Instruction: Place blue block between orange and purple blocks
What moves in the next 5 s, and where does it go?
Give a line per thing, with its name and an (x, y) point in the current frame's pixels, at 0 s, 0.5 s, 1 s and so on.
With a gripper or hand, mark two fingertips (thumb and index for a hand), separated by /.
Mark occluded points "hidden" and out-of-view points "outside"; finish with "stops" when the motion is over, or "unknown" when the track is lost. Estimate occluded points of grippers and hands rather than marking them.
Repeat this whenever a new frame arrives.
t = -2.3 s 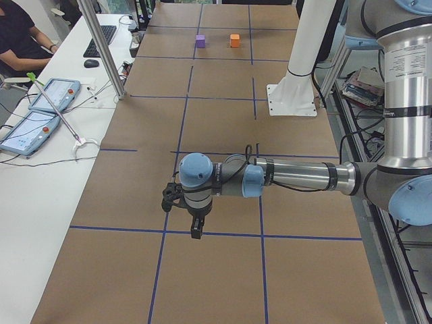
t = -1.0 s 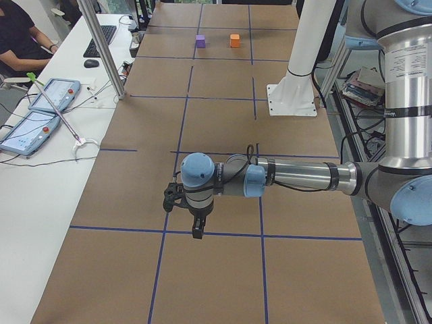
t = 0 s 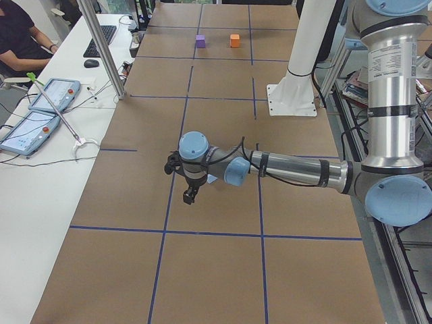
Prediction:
light blue block: (210, 173) (210, 173) (211, 173) (212, 173) (213, 158) (214, 132) (215, 111) (215, 104) (215, 97) (215, 93) (215, 93)
robot's left gripper: (192, 197)/(203, 179) (195, 176)/(209, 164) (201, 171)/(215, 161) (204, 174)/(218, 164) (207, 175)/(215, 168) (205, 134)/(210, 128) (215, 104)/(217, 98) (213, 97)/(214, 91) (213, 97)/(215, 90) (205, 91)/(207, 80) (199, 104)/(202, 91)
robot's right gripper: (224, 2)/outside (224, 2)/outside (224, 2)/outside (224, 2)/outside (224, 2)/outside (224, 3)/outside (225, 4)/(224, 0) (225, 5)/(224, 1) (223, 10)/(223, 6) (216, 29)/(218, 25) (218, 57)/(221, 53)

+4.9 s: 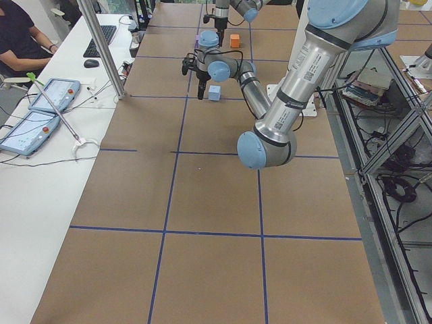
light blue block: (215, 93) (215, 93) (215, 93) (215, 93) hidden hidden (216, 33) (217, 35) (218, 37) (219, 39) (219, 42)
robot's left gripper: (200, 99)/(203, 86) (197, 116)/(201, 101) (197, 118)/(202, 104) (197, 118)/(202, 104) (197, 118)/(202, 104) (197, 118)/(202, 103) (197, 118)/(202, 103) (197, 119)/(201, 104) (197, 121)/(202, 107) (194, 139)/(201, 124) (191, 159)/(200, 144)
robot's right gripper: (217, 50)/(219, 46) (214, 74)/(218, 68) (208, 89)/(213, 81) (209, 96)/(213, 88) (209, 95)/(212, 90) (209, 65)/(211, 62) (212, 37)/(213, 34) (216, 36)/(217, 32) (217, 41)/(218, 36) (217, 43)/(217, 38) (216, 42)/(217, 35)

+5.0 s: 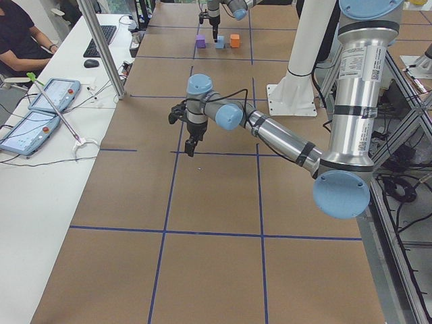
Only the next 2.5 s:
human hand: (57, 47)/(59, 51) (58, 46)/(60, 47) (59, 44)/(62, 44) stops
robot's left gripper: (191, 159)/(200, 144) (188, 180)/(200, 164) (182, 208)/(195, 189) (185, 232)/(196, 209) (194, 232)/(200, 208) (194, 229)/(198, 205)
robot's right gripper: (216, 42)/(217, 35) (214, 27)/(216, 20) (217, 9)/(218, 3) outside outside outside

